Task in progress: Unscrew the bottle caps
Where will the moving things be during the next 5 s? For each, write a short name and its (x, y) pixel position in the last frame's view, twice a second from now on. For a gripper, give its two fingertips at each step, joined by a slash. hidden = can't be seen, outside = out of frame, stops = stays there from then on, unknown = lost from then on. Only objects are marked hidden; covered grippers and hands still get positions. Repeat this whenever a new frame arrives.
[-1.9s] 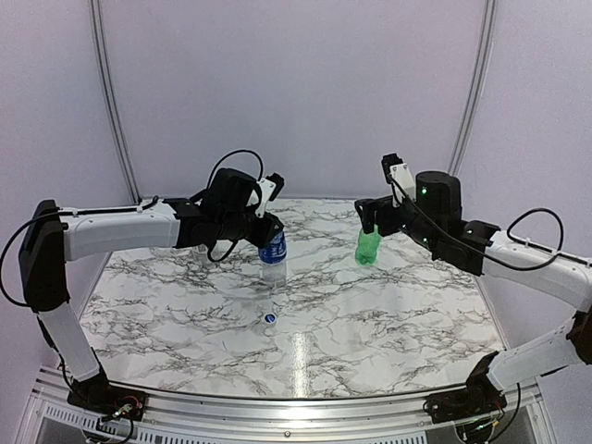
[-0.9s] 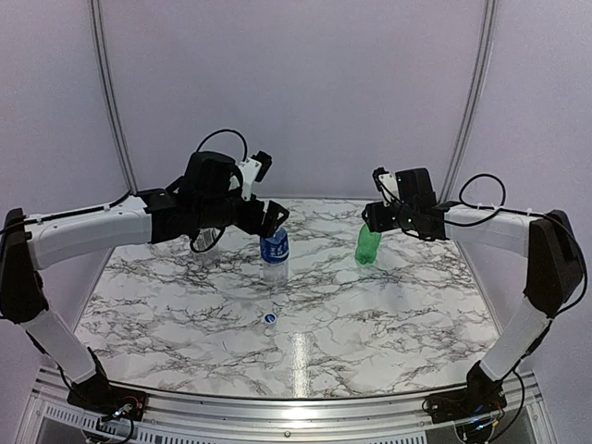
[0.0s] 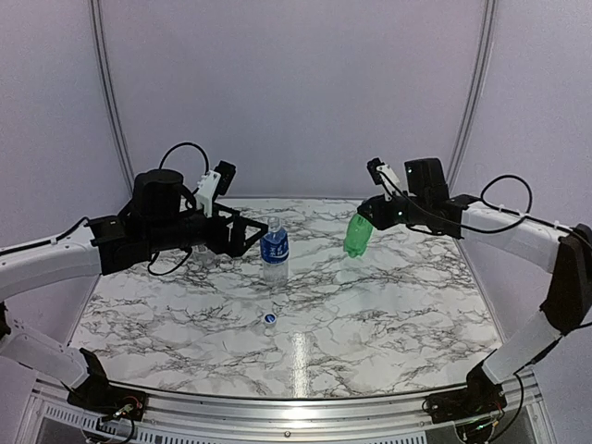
green plastic bottle: (358, 233) (303, 260) (278, 271) (272, 269) (271, 264) (273, 264) (273, 264) (272, 262) (275, 273) (273, 286) (275, 256)
green bottle cap: (364, 209) (316, 225) (293, 230) (288, 227) (287, 221) (289, 222) (289, 220) (288, 219) (286, 228) (288, 237) (284, 210)
robot's left gripper: (238, 215)/(266, 229) (257, 242)/(275, 269) (266, 251)/(278, 281) (270, 259)/(279, 282) (270, 257)/(278, 276) (272, 259)/(280, 275) (272, 258)/(280, 274) (271, 257)/(280, 272) (278, 269)/(281, 285) (281, 284)/(277, 300) (276, 253)/(281, 267)
robot's right gripper: (358, 211)/(365, 208) (306, 238)/(309, 232) (285, 242)/(286, 237) (282, 237)/(282, 231) (280, 229)/(282, 213) (281, 209)/(288, 197) (274, 218)/(281, 209) (275, 216)/(277, 212) (276, 230)/(274, 223) (286, 247)/(275, 234) (288, 207)/(291, 185)

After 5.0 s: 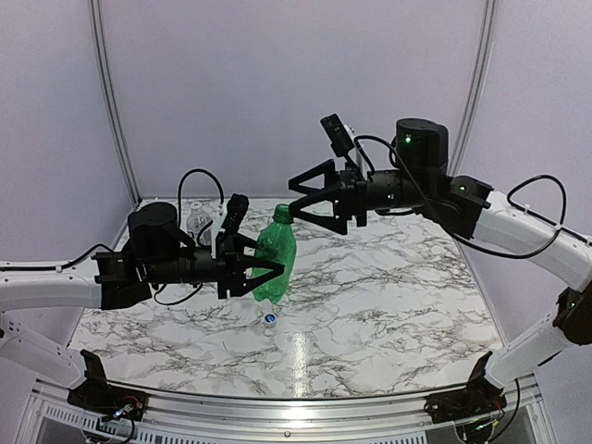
green plastic bottle: (275, 256) (273, 248) (272, 248) (272, 265) (273, 274) (272, 254) (269, 246) (269, 245) (268, 245) (268, 245) (273, 262)
green bottle cap: (284, 210) (282, 204) (282, 203) (285, 218) (286, 226) (283, 209) (278, 202) (278, 201) (278, 201) (278, 202) (283, 216)
robot's left gripper: (276, 255)/(282, 268) (271, 246)/(281, 258) (270, 245)/(280, 257) (275, 257)/(280, 271) (279, 274)/(278, 290) (274, 252)/(280, 265) (268, 243)/(277, 255) (267, 243)/(276, 254) (266, 242)/(276, 254) (266, 243)/(276, 254) (277, 262)/(280, 277)
robot's right gripper: (289, 210)/(290, 188) (270, 202)/(285, 193) (272, 200)/(276, 198) (276, 218)/(275, 211) (294, 236)/(277, 209) (284, 193)/(297, 174) (269, 192)/(288, 182) (266, 196)/(277, 190) (263, 201)/(272, 196) (265, 202)/(269, 199) (276, 227)/(273, 219)

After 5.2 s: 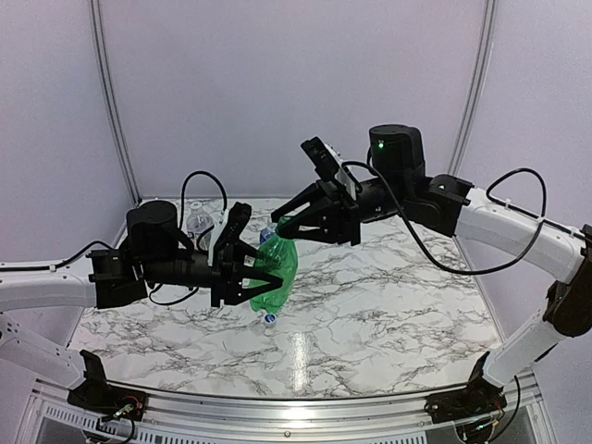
green plastic bottle: (275, 270) (273, 257) (270, 248) (267, 244) (267, 251) (271, 282) (272, 265) (269, 253) (267, 249) (267, 252) (268, 259)
green bottle cap: (286, 223) (283, 211) (280, 203) (277, 201) (278, 207) (286, 236) (285, 222) (280, 211) (277, 207) (278, 210) (281, 217)
robot's left gripper: (279, 267)/(280, 282) (273, 251)/(279, 264) (268, 244)/(277, 255) (265, 241)/(275, 252) (265, 244)/(274, 255) (276, 282)/(275, 297) (273, 262)/(277, 276) (267, 251)/(276, 262) (264, 247)/(274, 258) (263, 246)/(273, 257) (271, 257)/(277, 270)
robot's right gripper: (280, 231)/(276, 223) (274, 213)/(282, 189) (269, 192)/(290, 181) (266, 200)/(277, 194) (269, 203)/(272, 200) (285, 245)/(280, 237) (280, 223)/(282, 200) (269, 193)/(289, 184) (267, 200)/(282, 194) (264, 205)/(270, 202) (273, 219)/(273, 213)

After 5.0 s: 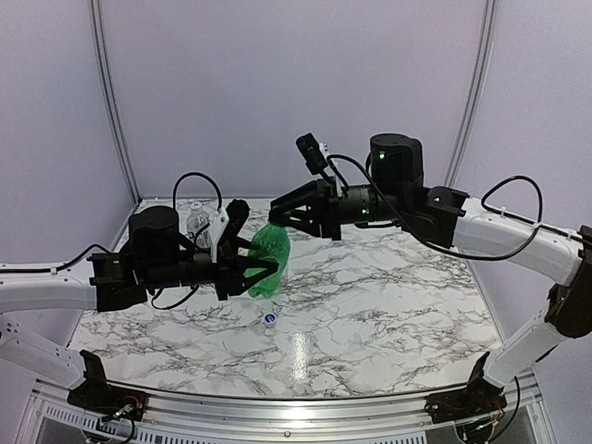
green plastic bottle: (268, 257) (272, 284) (275, 262) (272, 256) (270, 251) (268, 255) (266, 287) (266, 292) (260, 275) (244, 238) (243, 236)
green bottle cap: (280, 216) (288, 237) (287, 218) (283, 213) (280, 208) (280, 211) (282, 237) (298, 237) (315, 242) (343, 288) hidden
robot's left gripper: (269, 254)/(276, 267) (278, 283)/(276, 298) (275, 260)/(281, 273) (270, 252)/(279, 263) (267, 248)/(277, 259) (265, 246)/(275, 257) (273, 287)/(270, 302) (274, 299)/(267, 314) (261, 269)/(260, 285) (244, 235)/(252, 248) (243, 234)/(251, 246)
robot's right gripper: (271, 216)/(273, 210) (289, 251)/(275, 226) (278, 205)/(290, 186) (267, 205)/(285, 196) (268, 205)/(278, 199) (268, 205)/(272, 201) (282, 244)/(274, 234) (301, 247)/(292, 237) (313, 227)/(313, 221) (337, 293)/(342, 290) (325, 311)/(330, 307)

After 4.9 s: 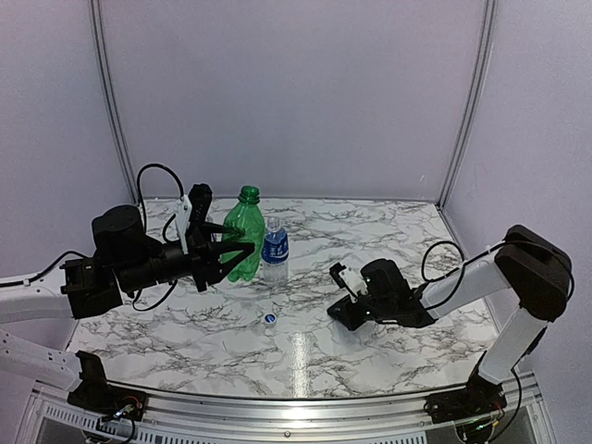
green plastic bottle: (243, 236) (242, 237) (253, 253) (265, 270) (266, 270) (268, 267) (324, 232) (334, 250) (328, 252) stops
robot's left gripper: (243, 234)/(252, 246) (242, 234)/(251, 246) (252, 249)/(259, 262) (266, 268)/(271, 282) (267, 268)/(272, 283) (263, 261)/(273, 285) (220, 220)/(251, 245) (193, 217)/(230, 232) (178, 211)/(216, 219) (171, 206)/(209, 211) (168, 199)/(205, 202)
robot's right gripper: (329, 311)/(335, 308) (319, 313)/(338, 300) (308, 247)/(326, 223) (283, 235)/(292, 209) (272, 246)/(276, 234) (275, 240)/(277, 234) (337, 198)/(343, 195) (329, 229)/(337, 226) (324, 229)/(331, 226) (325, 235)/(333, 232) (321, 237)/(336, 229)

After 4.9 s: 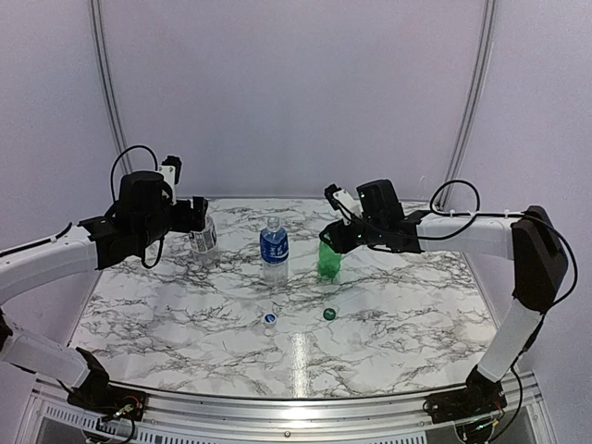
clear bottle with white cap: (203, 237) (203, 237) (200, 239) (197, 241) (215, 247) (244, 267) (254, 264) (260, 276) (263, 280) (265, 279) (266, 273)
robot's left gripper: (169, 201)/(205, 204) (179, 201)/(209, 203) (192, 205)/(210, 207) (191, 209)/(201, 211) (190, 202)/(197, 204) (223, 217)/(226, 220) (234, 211)/(237, 215) (231, 208)/(236, 217) (227, 208)/(226, 225) (235, 220)/(232, 231) (236, 217)/(236, 222)
robot's right gripper: (322, 236)/(336, 230) (318, 230)/(342, 218) (320, 224)/(343, 212) (320, 218)/(344, 204) (286, 242)/(304, 211) (248, 283)/(255, 247) (242, 283)/(246, 255) (243, 286)/(244, 269) (253, 301)/(249, 283) (253, 300)/(248, 283) (252, 287)/(252, 270)

